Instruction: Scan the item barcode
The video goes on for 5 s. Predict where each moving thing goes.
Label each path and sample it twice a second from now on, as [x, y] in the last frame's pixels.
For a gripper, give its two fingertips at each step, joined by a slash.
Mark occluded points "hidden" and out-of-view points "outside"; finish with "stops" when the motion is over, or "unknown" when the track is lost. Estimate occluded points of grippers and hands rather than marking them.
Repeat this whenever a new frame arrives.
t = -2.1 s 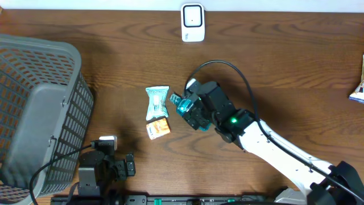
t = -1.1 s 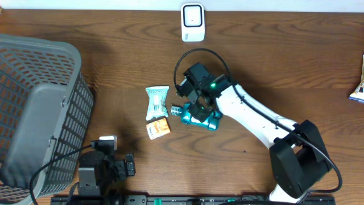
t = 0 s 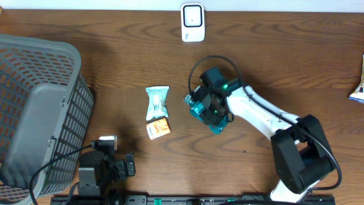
teal mouthwash bottle: [207, 114] [208, 113] [212, 112] [206, 110] [205, 108] [203, 110] [200, 117] [198, 120] [201, 117] [209, 110] [215, 107]
robot's right gripper: [206, 121]/[215, 110] [204, 123]/[217, 107] [212, 120]/[219, 113] [203, 116]/[211, 110] [204, 110]/[213, 104] [198, 114]/[216, 102] [192, 111]/[211, 98] [183, 118]/[201, 101] [191, 112]/[201, 104] [198, 107]/[209, 100] [207, 100]/[218, 93]

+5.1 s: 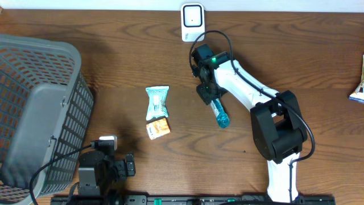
teal mouthwash bottle: [217, 106] [219, 107] [220, 109] [212, 104] [209, 105] [210, 109] [207, 110] [201, 111] [195, 111] [187, 106] [184, 99]
robot's right gripper: [207, 99]/[219, 91] [206, 101]/[212, 98] [214, 103]/[219, 100] [196, 106]/[199, 103] [201, 105]/[205, 100] [201, 110]/[207, 102] [197, 106]/[201, 101] [191, 114]/[195, 110] [184, 105]/[186, 102] [173, 96]/[174, 94] [174, 94]/[174, 93]

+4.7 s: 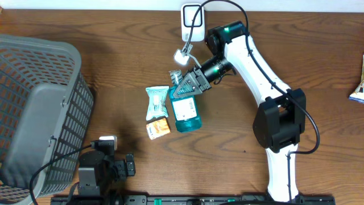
teal mouthwash bottle: [184, 105] [184, 94] [202, 52] [202, 28] [234, 21] [319, 46] [357, 73] [357, 77] stops
pale mint wipes packet: [157, 102] [157, 102] [157, 102] [157, 102] [157, 102] [157, 102] [157, 102] [157, 102] [157, 103] [161, 107] [175, 101]
robot's right gripper: [174, 95]/[175, 93] [174, 91]/[175, 88] [192, 42]/[198, 38] [192, 5]/[198, 0] [205, 10]/[209, 5] [336, 29]/[343, 26] [348, 57]/outside [232, 8]/[259, 10] [147, 99]/[154, 94] [159, 115]/[161, 113] [175, 84]/[187, 77]

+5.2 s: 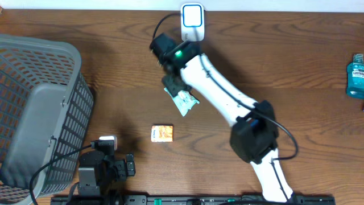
pale mint wipes packet: [181, 98] [179, 93] [189, 99] [184, 111] [178, 118] [172, 125] [175, 120] [194, 77] [206, 50] [215, 29] [289, 47]
robot's right gripper: [174, 91]/[189, 81] [178, 101]/[188, 91] [192, 101]/[192, 101] [191, 104]/[191, 104] [177, 124]/[177, 124] [174, 128]/[174, 128] [175, 128]/[175, 128] [192, 84]/[192, 84] [207, 25]/[207, 25] [210, 21]/[210, 21] [332, 27]/[332, 27]

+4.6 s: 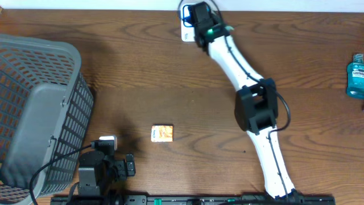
pale mint wipes packet: [217, 23] [315, 55] [340, 69] stops
small orange tissue pack: [162, 133] [162, 133] [162, 133] [162, 133] [162, 133] [162, 133] [162, 133] [172, 135] [184, 137] [193, 134] [194, 126]
robot's right gripper: [221, 26]/[221, 26] [352, 46]/[352, 46] [342, 53]/outside [238, 24]/[260, 30] [161, 110]/[178, 108] [159, 124]/[176, 123] [158, 130]/[173, 130] [165, 133]/[166, 133] [189, 134]/[189, 134] [199, 135]/[199, 135] [197, 128]/[197, 128]

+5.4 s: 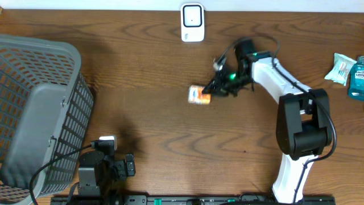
small orange tissue pack: [200, 95] [197, 63] [194, 31] [192, 6] hidden hidden hidden hidden [339, 53] stops
robot's right gripper: [204, 93]/[204, 93] [209, 8]/[209, 8] [199, 11]/[199, 11] [198, 6]/[198, 6] outside [345, 43]/[345, 43] [346, 44]/outside outside outside [320, 41]/outside [327, 92]/outside

